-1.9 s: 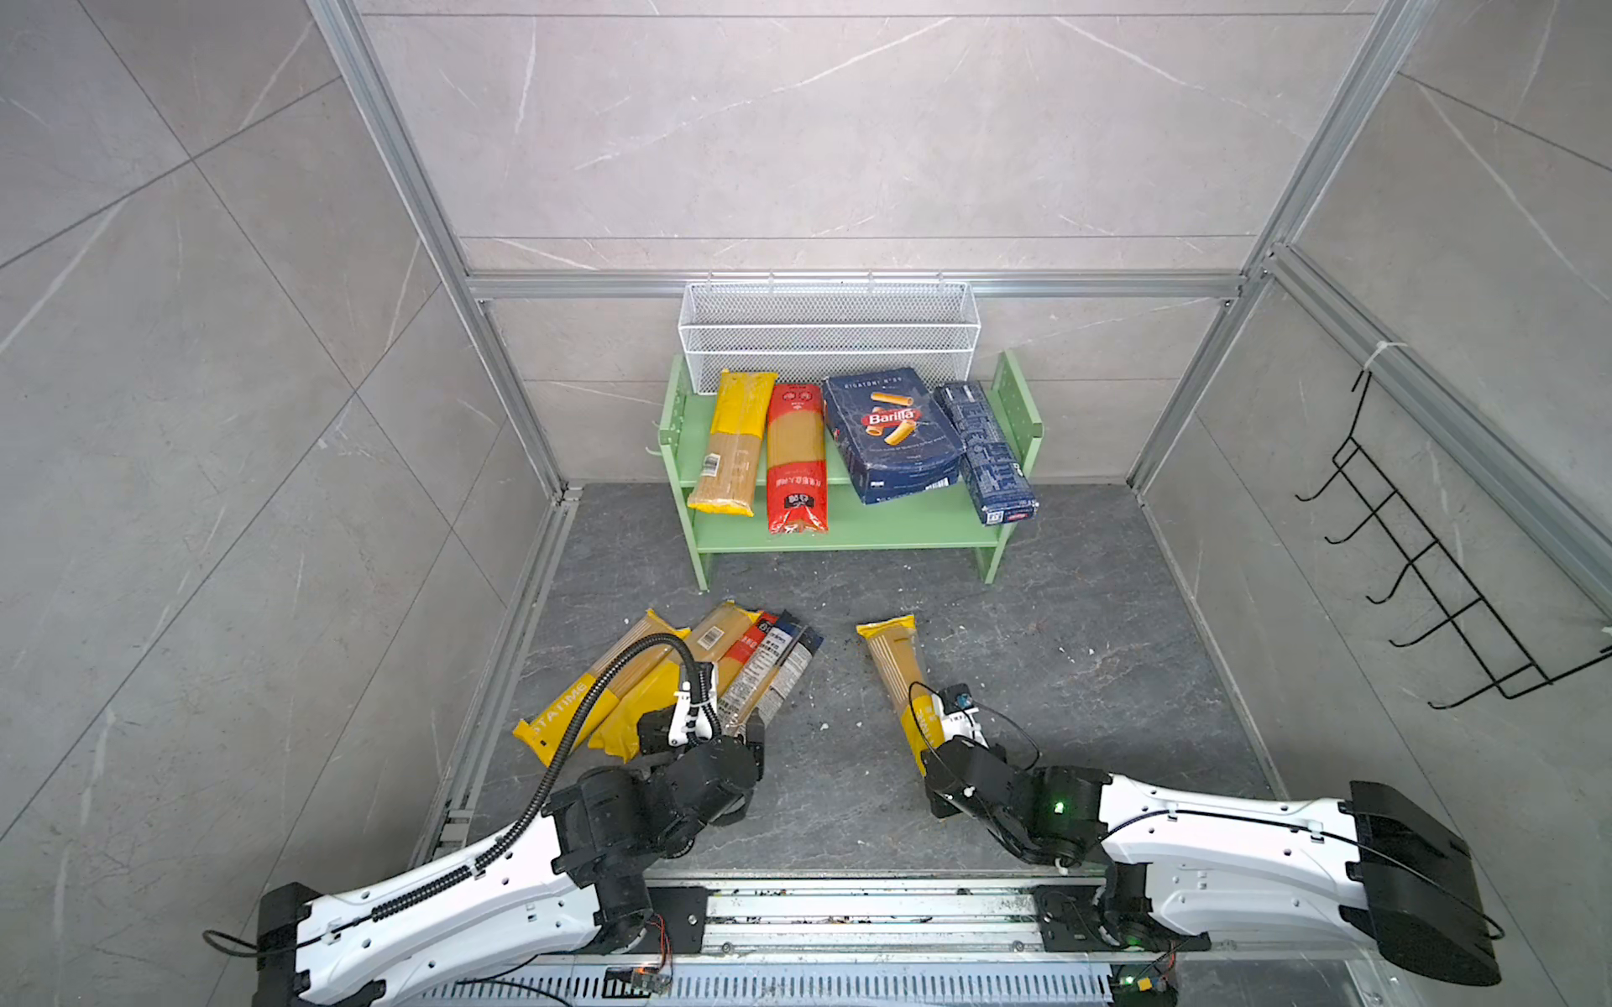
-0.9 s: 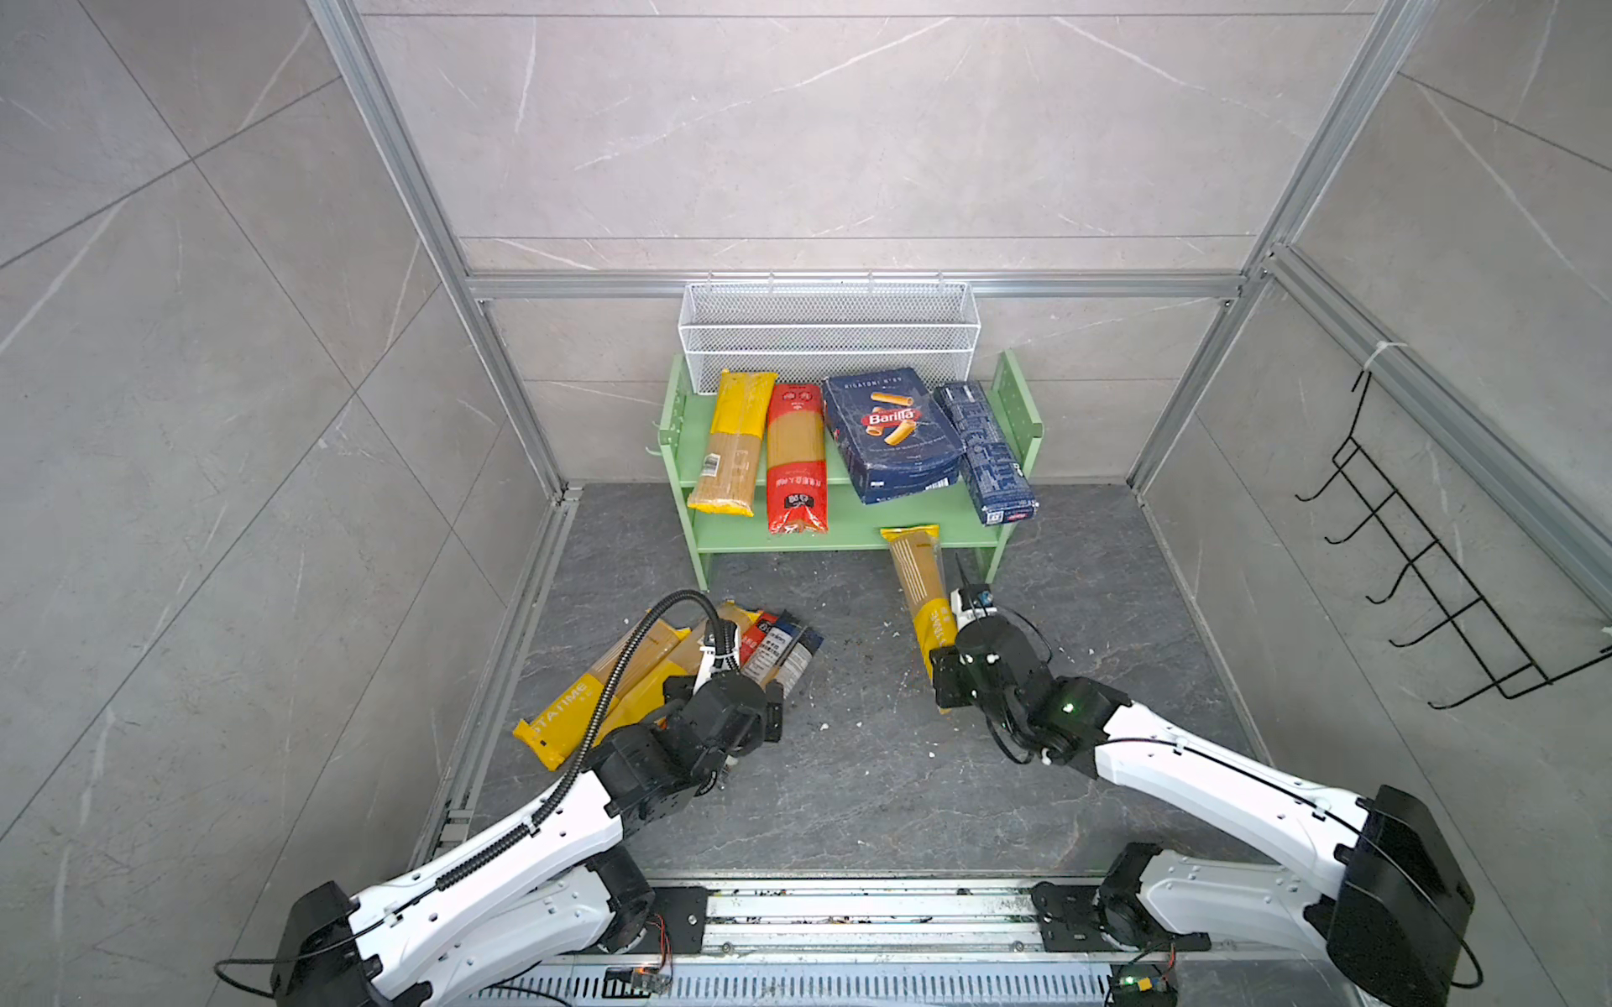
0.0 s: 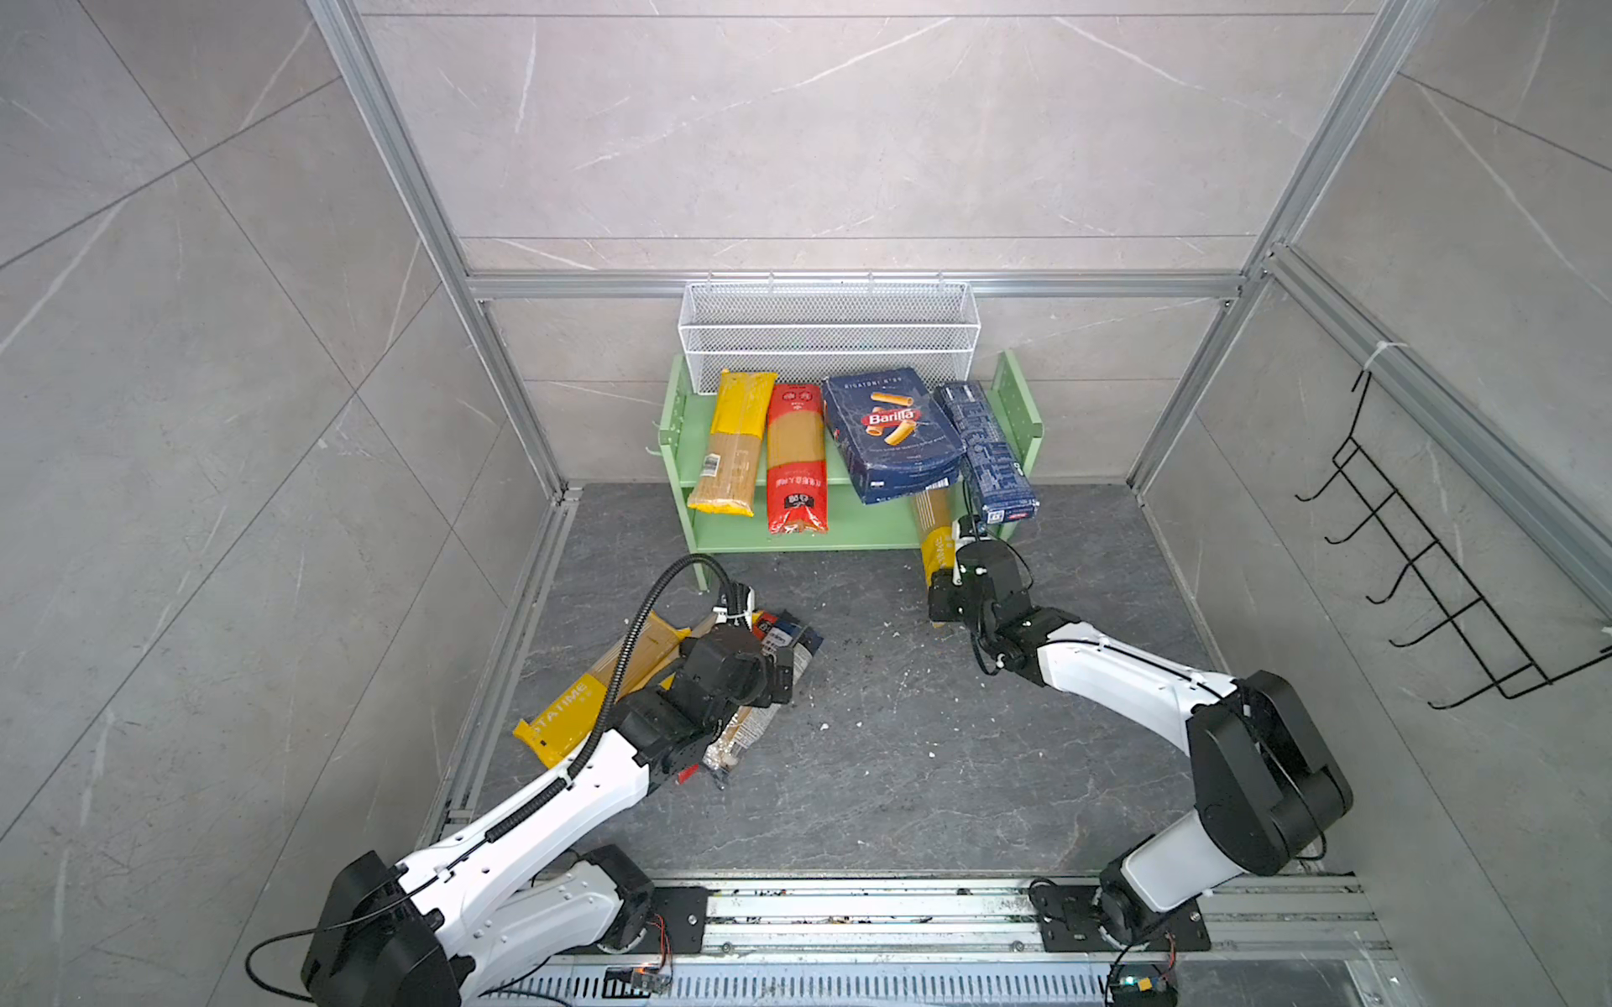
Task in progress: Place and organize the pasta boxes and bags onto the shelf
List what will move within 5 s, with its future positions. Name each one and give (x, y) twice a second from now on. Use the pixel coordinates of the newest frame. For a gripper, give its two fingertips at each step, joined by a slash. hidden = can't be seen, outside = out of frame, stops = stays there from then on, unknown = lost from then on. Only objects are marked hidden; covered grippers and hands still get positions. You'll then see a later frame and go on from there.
narrow yellow spaghetti bag: (937, 546) (939, 528) (937, 506) (933, 497) (930, 502) stops
robot's left gripper: (719, 645)/(786, 652) (721, 639)/(788, 647) (718, 634)/(786, 641) (717, 637)/(784, 645) (712, 637)/(781, 644) (707, 640)/(776, 645) (698, 646)/(768, 650) (694, 655)/(763, 658) stops
robot's right gripper: (935, 574)/(950, 574) (937, 561)/(952, 561) (932, 526)/(947, 527) (932, 512)/(947, 513) (929, 512)/(951, 513) (922, 512)/(957, 515) (924, 539)/(961, 543) (921, 542)/(960, 547) (908, 553)/(966, 559) (915, 558)/(961, 563) (928, 566)/(950, 568)

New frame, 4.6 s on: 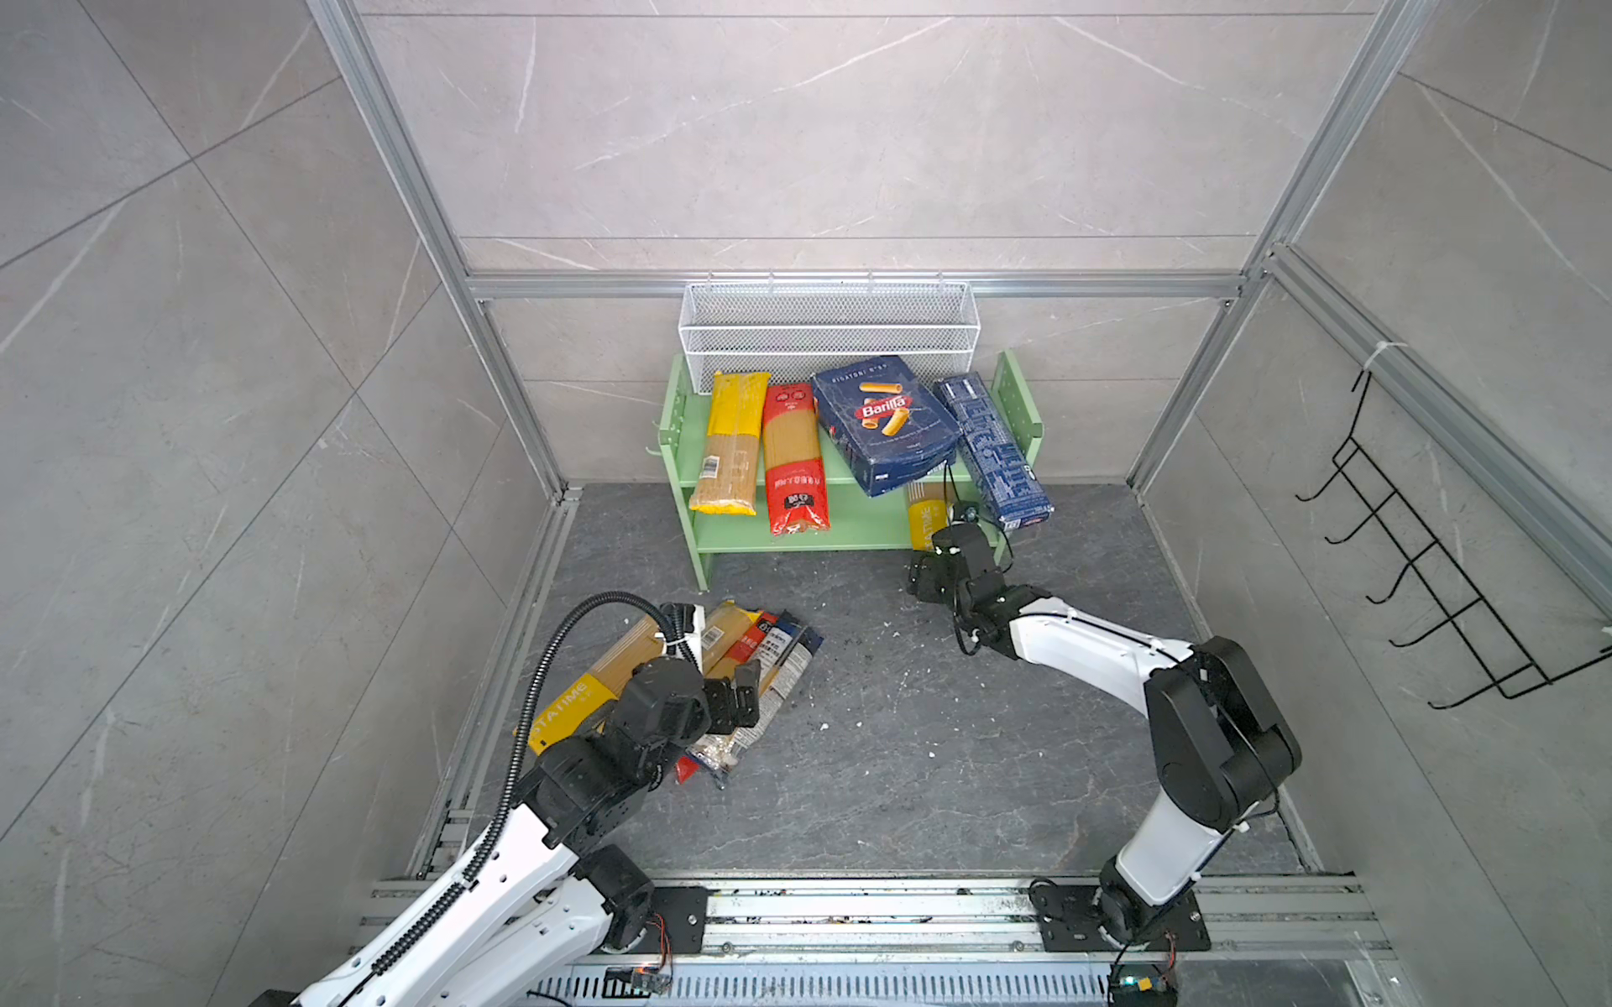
narrow yellow spaghetti bag: (927, 511) (929, 514) (939, 514) (956, 515) stops
clear and navy spaghetti bag: (758, 692) (758, 692) (758, 692) (758, 692) (758, 692) (762, 692) (774, 691) (809, 684) stops
robot's left gripper: (687, 664)/(757, 665) (687, 664)/(756, 665) (688, 664)/(757, 666) (694, 666)/(762, 668) (693, 666)/(762, 669) (689, 693)/(757, 692) (694, 748)/(759, 744) (759, 746)/(822, 759) (768, 735)/(831, 748) (774, 722)/(834, 725) (798, 724)/(817, 724)
robot's right gripper: (915, 560)/(960, 565) (930, 565)/(948, 567) (943, 563)/(959, 566) (959, 562)/(989, 567) (953, 572)/(1008, 582) (928, 630)/(988, 634) (889, 745)/(951, 730) (939, 752)/(1001, 739) (973, 756)/(1037, 743) (982, 756)/(1047, 744) (983, 747)/(1051, 735)

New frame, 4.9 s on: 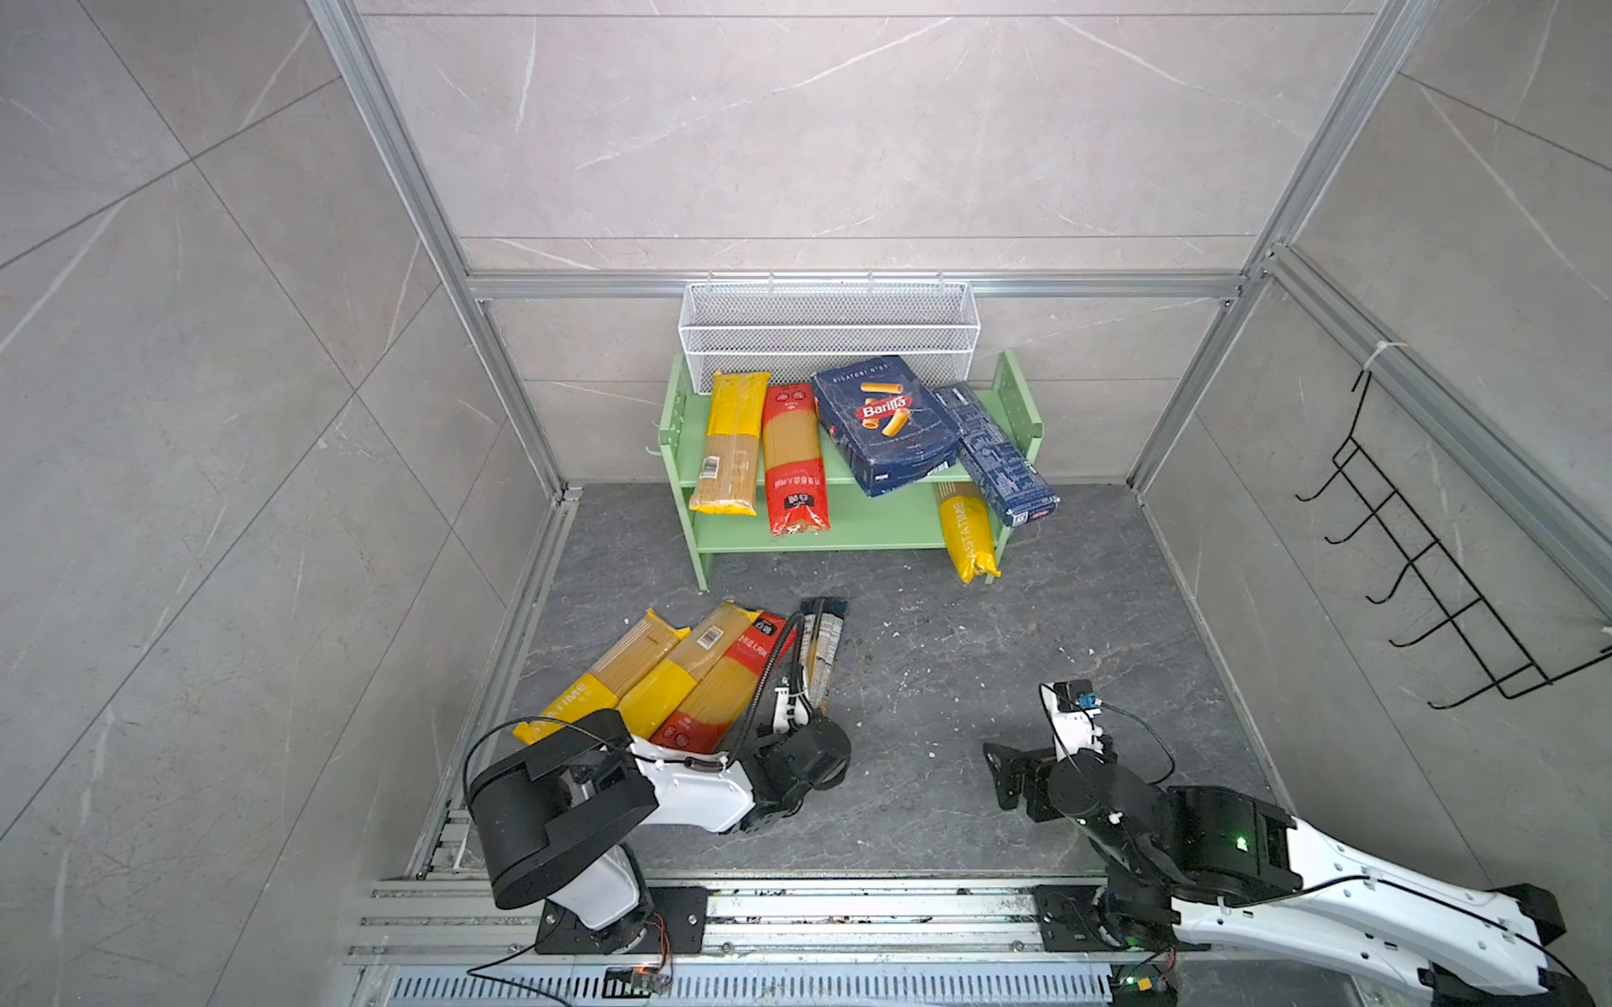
clear and navy spaghetti bag: (809, 675) (814, 687) (824, 689) (850, 641) (874, 591) (889, 554) (899, 534) (905, 521) (911, 512) stops
robot's left gripper: (800, 720)/(817, 720) (795, 738)/(814, 740) (807, 725)/(827, 730) (818, 686)/(838, 690) (858, 626)/(877, 628) (877, 592)/(895, 592) (887, 561)/(905, 560) (895, 548)/(912, 546) (905, 542)/(922, 539) (909, 531)/(943, 523) (907, 543)/(944, 537)
robot's right gripper: (985, 748)/(1052, 736) (979, 742)/(1048, 730) (989, 734)/(1057, 725) (994, 730)/(1062, 723) (1007, 725)/(1076, 719) (1022, 722)/(1093, 718) (1033, 714)/(1105, 711) (1043, 707)/(1118, 706) (1057, 705)/(1131, 705) stops

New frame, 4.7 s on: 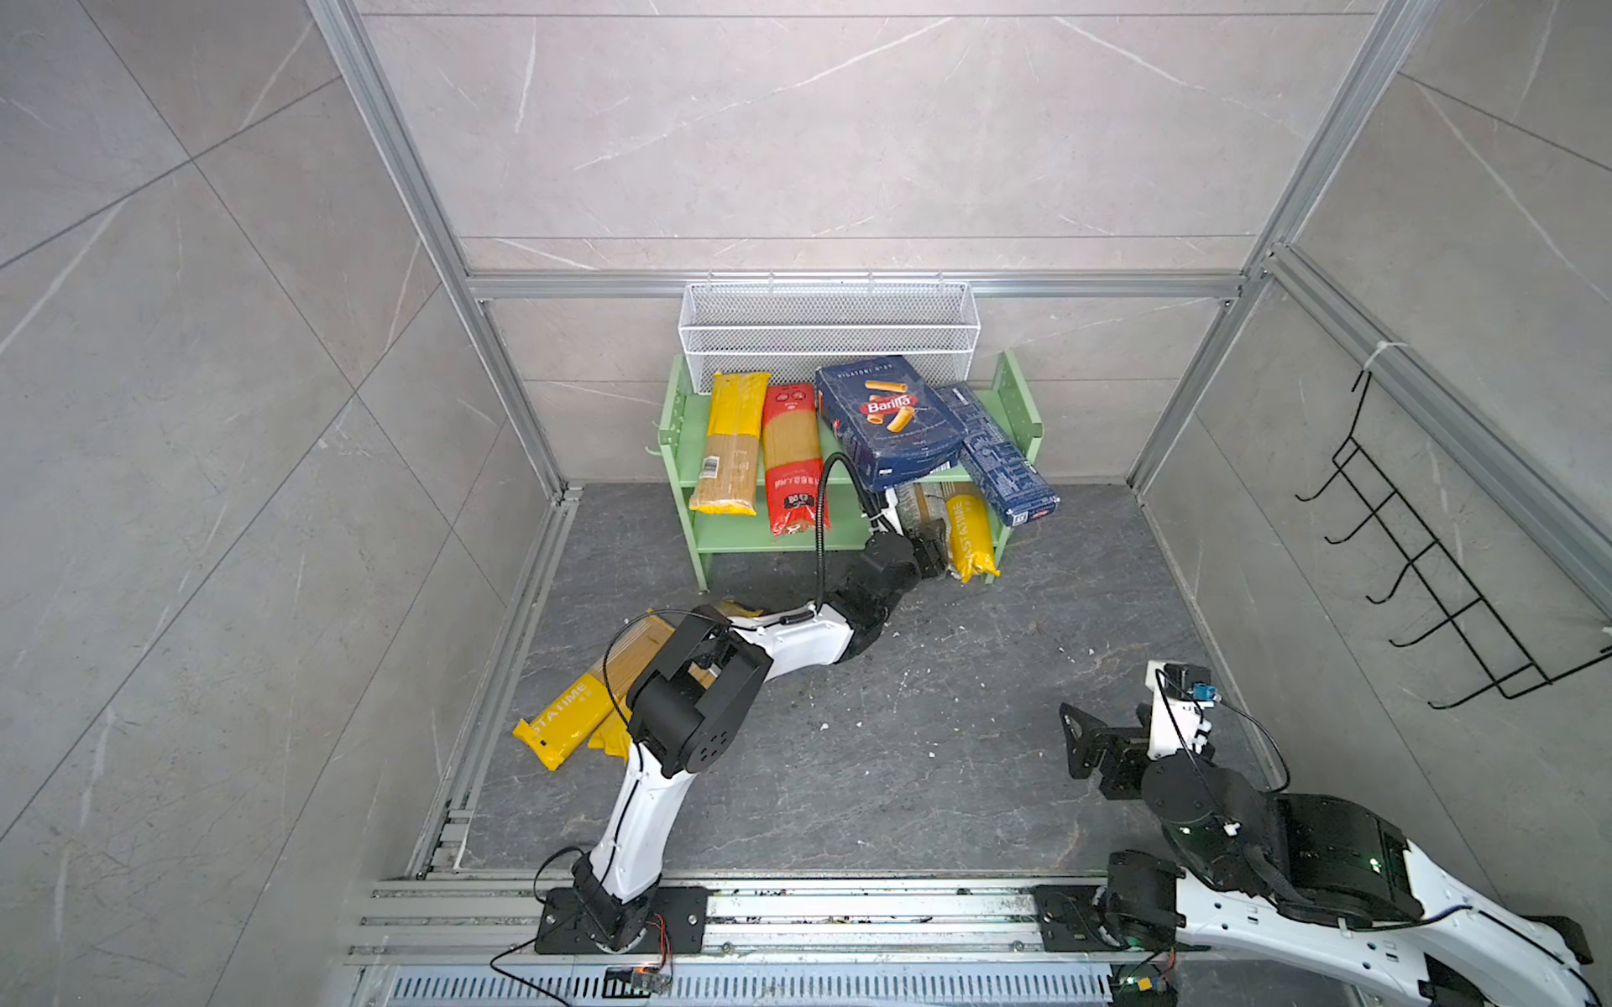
red spaghetti bag: (725, 692) (725, 692) (725, 692) (725, 692) (725, 692) (725, 692) (725, 692) (725, 692) (727, 691) (746, 678) (764, 670)
robot's left gripper: (911, 530)/(946, 523) (902, 544)/(940, 537) (898, 547)/(939, 543) (887, 583)/(923, 581) (855, 591)/(884, 590) (839, 576)/(866, 573) (806, 640)/(842, 638) (684, 743)/(734, 721) (645, 771)/(697, 740) (692, 750)/(718, 736) (764, 752)/(790, 745)
robot's right gripper: (1062, 707)/(1137, 707) (1064, 705)/(1139, 705) (1054, 700)/(1132, 700) (1036, 698)/(1115, 696) (1022, 697)/(1099, 695) (1016, 697)/(1094, 694) (1003, 697)/(1080, 692) (966, 717)/(1037, 705) (984, 722)/(1051, 712) stops

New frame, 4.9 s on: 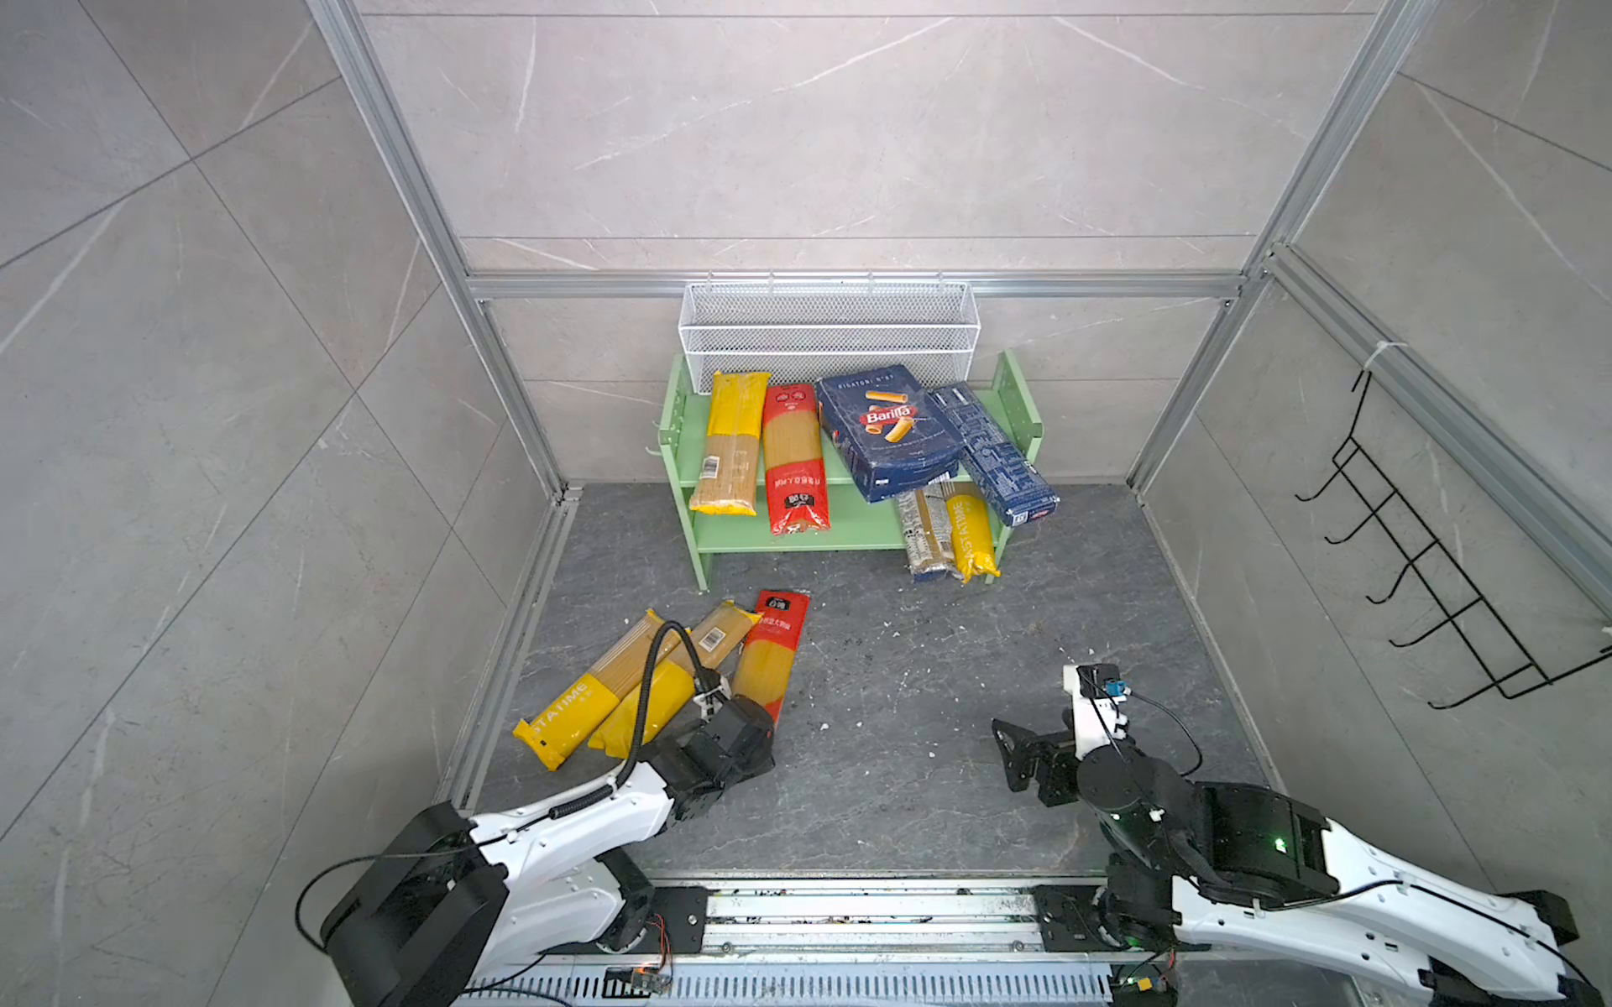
red spaghetti bag: (763, 670) (768, 670) (773, 670) (775, 669) (774, 668) (779, 680) (769, 701) (776, 684) (793, 655) (821, 603) (854, 552)
robot's left gripper: (746, 747)/(758, 743) (741, 739)/(804, 729) (734, 734)/(796, 732) (747, 721)/(808, 717) (760, 724)/(785, 719) (768, 737)/(781, 735) (747, 747)/(761, 749) (750, 732)/(764, 736) (764, 714)/(778, 718) (801, 659)/(816, 662) (841, 606)/(856, 607)
robot's right gripper: (994, 724)/(1062, 713) (988, 727)/(1057, 714) (1001, 727)/(1070, 716) (1010, 730)/(1081, 720) (1010, 721)/(1082, 711) (1003, 721)/(1074, 710) (1001, 716)/(1072, 704) (1005, 712)/(1076, 701) (1006, 711)/(1078, 700) (1022, 706)/(1094, 696) (1034, 705)/(1107, 696)

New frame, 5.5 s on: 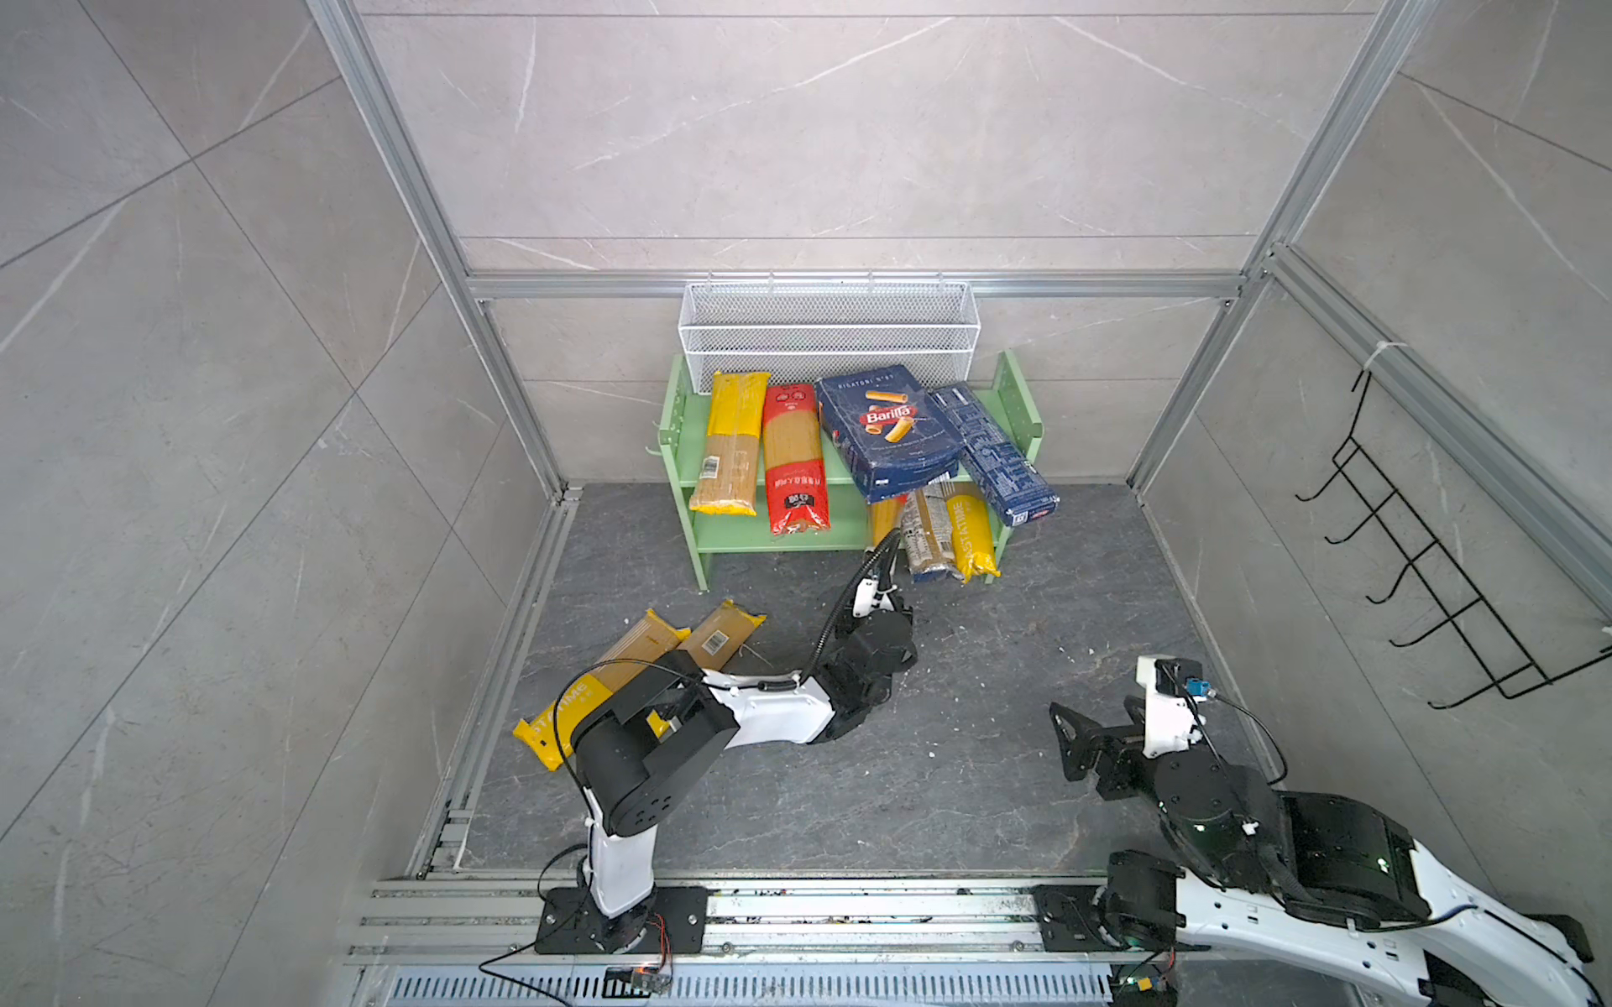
yellow spaghetti bag with barcode: (675, 682) (675, 682) (675, 682) (675, 682) (675, 682) (675, 682) (675, 682) (675, 682) (684, 678) (735, 660) (738, 662)
robot's left gripper: (871, 573)/(886, 574) (873, 563)/(886, 564) (878, 545)/(892, 544) (871, 526)/(910, 523) (869, 540)/(913, 538) (802, 609)/(858, 608) (609, 708)/(663, 671) (600, 742)/(645, 699) (619, 732)/(653, 699) (713, 732)/(745, 717) (715, 749)/(781, 731)
robot's right gripper: (1051, 707)/(1124, 699) (1054, 707)/(1127, 700) (1056, 708)/(1129, 700) (1059, 708)/(1130, 701) (1058, 708)/(1130, 701) (1057, 706)/(1130, 699) (974, 705)/(1046, 689) (943, 711)/(1010, 691) (947, 714)/(1013, 694) (908, 726)/(972, 703) (873, 725)/(927, 714)

